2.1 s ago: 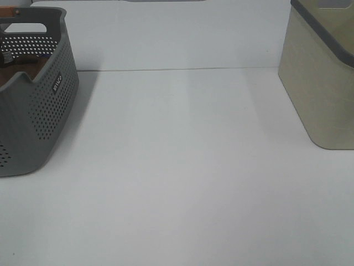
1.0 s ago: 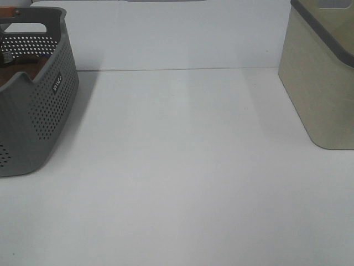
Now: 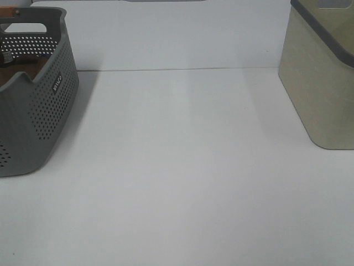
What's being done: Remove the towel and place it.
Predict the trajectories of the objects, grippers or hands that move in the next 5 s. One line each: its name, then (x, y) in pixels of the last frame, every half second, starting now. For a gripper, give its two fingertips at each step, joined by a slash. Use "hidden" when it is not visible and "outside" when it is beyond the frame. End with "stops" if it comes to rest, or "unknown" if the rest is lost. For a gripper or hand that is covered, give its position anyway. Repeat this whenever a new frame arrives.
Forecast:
left gripper: outside outside outside outside outside outside outside (0, 42)/(10, 39) (0, 48)/(14, 44) (0, 60)/(21, 55) (1, 65)/(19, 59)

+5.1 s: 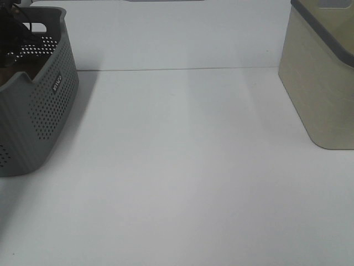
brown towel: (17, 72) (17, 72) (21, 59) (26, 46) (66, 45) (114, 53) (124, 56) (126, 55) (126, 54) stops
left gripper: (1, 65)/(18, 60) (2, 66)/(7, 65) outside outside outside outside outside outside outside outside outside
right gripper: outside outside outside outside outside outside (289, 119)/(311, 104) (244, 84)/(262, 74) (188, 103)/(202, 89) (182, 98)/(197, 85) (173, 94)/(190, 80)

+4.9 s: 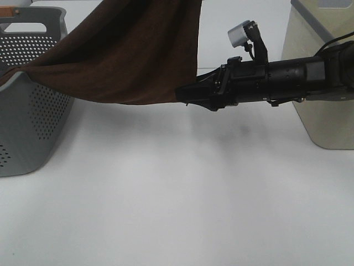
brown towel: (127, 52) (125, 53) (128, 56) (147, 62) (174, 59) (178, 40) (229, 61) (205, 56) (195, 48) stops
right gripper: (176, 94)/(192, 81) (163, 90)/(178, 78) (174, 89)/(179, 84) (219, 89)/(221, 85) (278, 89)/(281, 87) outside outside outside outside outside outside

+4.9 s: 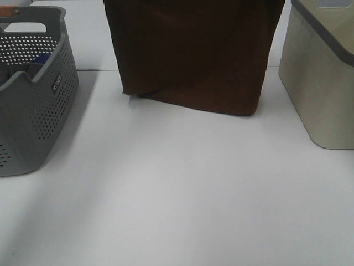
brown towel: (195, 42) (197, 55) (194, 84) (188, 125) (188, 162) (189, 177) (192, 183) (195, 185) (198, 186) stops
left gripper: outside outside (77, 76)/(82, 76) (59, 138)/(64, 138) (43, 208)/(49, 208) (38, 238)/(44, 238) (32, 254)/(42, 254) (17, 260)/(39, 260) (3, 265)/(36, 265) (47, 141)/(75, 147) (50, 77)/(92, 85)
right gripper: outside (275, 22)/(279, 22) (284, 67)/(289, 67) (303, 163)/(307, 164) (317, 237)/(323, 238) (328, 259)/(334, 259) (333, 265)/(345, 265) (325, 265)/(349, 265) (318, 265)/(353, 265) (293, 145)/(327, 144) (256, 89)/(284, 88)

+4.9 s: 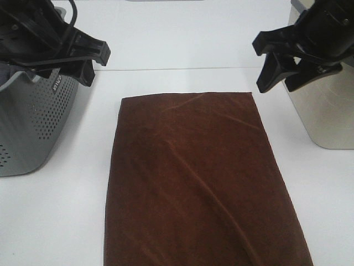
left gripper: (46, 78)/(89, 86) (76, 72)/(110, 78) (110, 73)/(138, 78) (115, 79)/(142, 85) (115, 79)/(142, 85) (115, 79)/(142, 85) (113, 84)/(139, 89) (109, 99)/(133, 102) (115, 103)/(134, 105) (120, 104)/(134, 105) (125, 102)/(132, 103)
right gripper: (261, 91)/(289, 90) (230, 76)/(254, 74) (228, 86)/(249, 83) (238, 93)/(257, 92) (238, 94)/(252, 93) (243, 100)/(249, 99) (244, 96)/(247, 96) (244, 95)/(247, 95) (244, 95)/(247, 95) (244, 93)/(247, 93) (244, 91)/(246, 91)

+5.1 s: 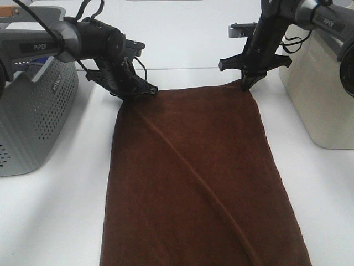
brown towel: (196, 182) (178, 168) (175, 154) (175, 152) (176, 155) (176, 161) stops
left gripper: (127, 102)/(131, 103) (123, 64)/(127, 64) (132, 52)/(136, 52) (131, 57)/(135, 57) (126, 62)/(132, 64) (120, 62)/(132, 66) (111, 24)/(131, 28) (95, 0)/(117, 2) outside outside outside
right gripper: (243, 90)/(246, 90) (240, 72)/(243, 72) (240, 44)/(243, 44) (237, 47)/(241, 47) (232, 53)/(243, 53) (225, 54)/(251, 52) (228, 25)/(258, 24) (249, 2)/(285, 1) (280, 8)/(320, 5) (309, 14)/(353, 9) outside

